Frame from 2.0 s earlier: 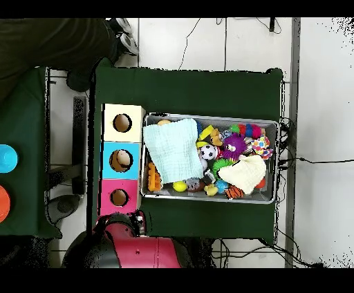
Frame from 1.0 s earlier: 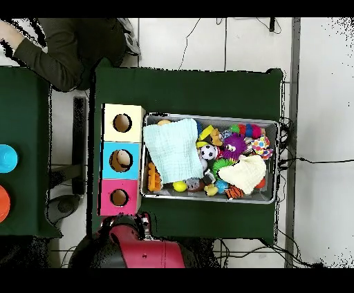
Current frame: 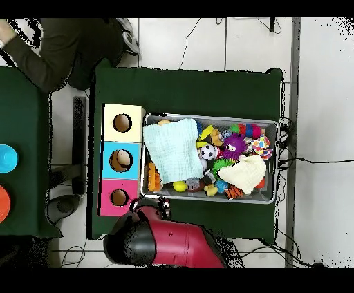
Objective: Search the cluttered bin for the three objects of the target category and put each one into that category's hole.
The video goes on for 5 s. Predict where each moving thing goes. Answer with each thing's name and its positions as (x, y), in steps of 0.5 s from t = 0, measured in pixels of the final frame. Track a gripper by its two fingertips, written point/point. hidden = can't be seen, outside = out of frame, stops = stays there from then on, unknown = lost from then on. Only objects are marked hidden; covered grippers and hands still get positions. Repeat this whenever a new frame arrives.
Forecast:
gripper: (150, 196)/(162, 195) (155, 191)/(167, 191) (159, 188)/(171, 188) (163, 192)/(174, 192) (164, 194)/(176, 194) (168, 186)/(180, 185) (177, 174)/(188, 174) (183, 170)/(194, 170) (180, 164)/(191, 164) (173, 158)/(184, 157) (169, 155)/(179, 154)

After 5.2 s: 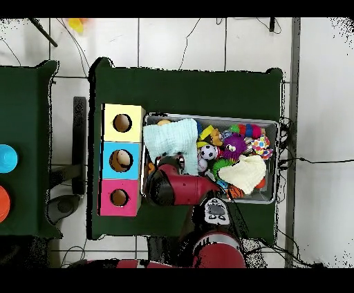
gripper: (169, 153)/(179, 152) (169, 149)/(179, 148) (170, 148)/(180, 147) (170, 148)/(180, 147) (172, 149)/(177, 148) (175, 155)/(175, 155) (177, 157)/(177, 157) (181, 156)/(181, 156) (195, 159)/(195, 159) (200, 169)/(212, 169) (199, 173)/(210, 173)

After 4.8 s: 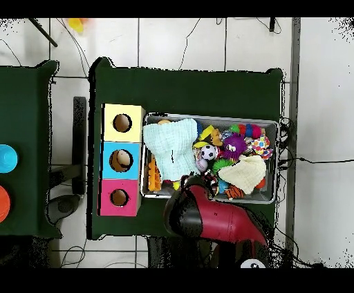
gripper: (199, 171)/(211, 171) (198, 173)/(209, 173) (193, 173)/(204, 172) (191, 172)/(202, 172) (188, 182)/(198, 182) (188, 193)/(198, 192) (192, 190)/(202, 189) (194, 188)/(203, 188) (193, 188)/(203, 187) (191, 188)/(201, 187) (189, 187)/(199, 186)

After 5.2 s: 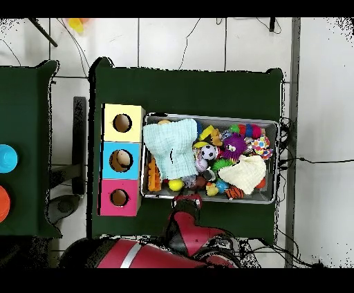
gray plush toy: (189, 181) (188, 181) (187, 181) (187, 181) (188, 181) (188, 181) (189, 181) (189, 181) (192, 179) (195, 175) (196, 174)
gripper: (187, 187)/(197, 186) (184, 188)/(194, 186) (182, 188)/(192, 186) (182, 189)/(192, 187) (183, 188)/(193, 186) (185, 188)/(194, 187) (185, 187)/(195, 186) (186, 187)/(194, 186) (188, 181)/(188, 181) (183, 171)/(186, 171) (180, 171)/(190, 170)

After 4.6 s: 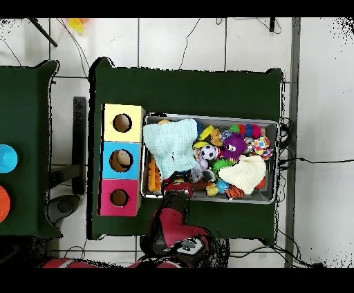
gray plush toy: (196, 175) (196, 174) (198, 173) (202, 171) (205, 170) (205, 170) (206, 170) (207, 169) (207, 169) (207, 170) (209, 179)
gripper: (182, 171)/(187, 170) (180, 171)/(190, 170) (181, 171)/(191, 170) (190, 171)/(200, 171) (197, 173)/(207, 173) (197, 174)/(207, 173) (196, 177)/(206, 177) (199, 173)/(205, 173) (202, 173)/(205, 173) (202, 174)/(205, 174) (202, 181)/(202, 181)

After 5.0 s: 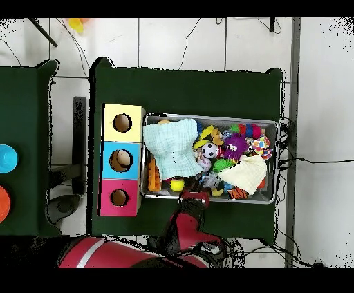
gray plush toy: (209, 179) (203, 178) stops
gripper: (202, 181)/(202, 181) (195, 185)/(195, 185) (185, 186)/(185, 186) (180, 186)/(183, 186) (183, 187)/(194, 187) (195, 190)/(206, 190) (195, 190)/(206, 191) (181, 182)/(192, 183) (173, 179)/(184, 180) (176, 176)/(186, 177) (187, 175)/(198, 177)

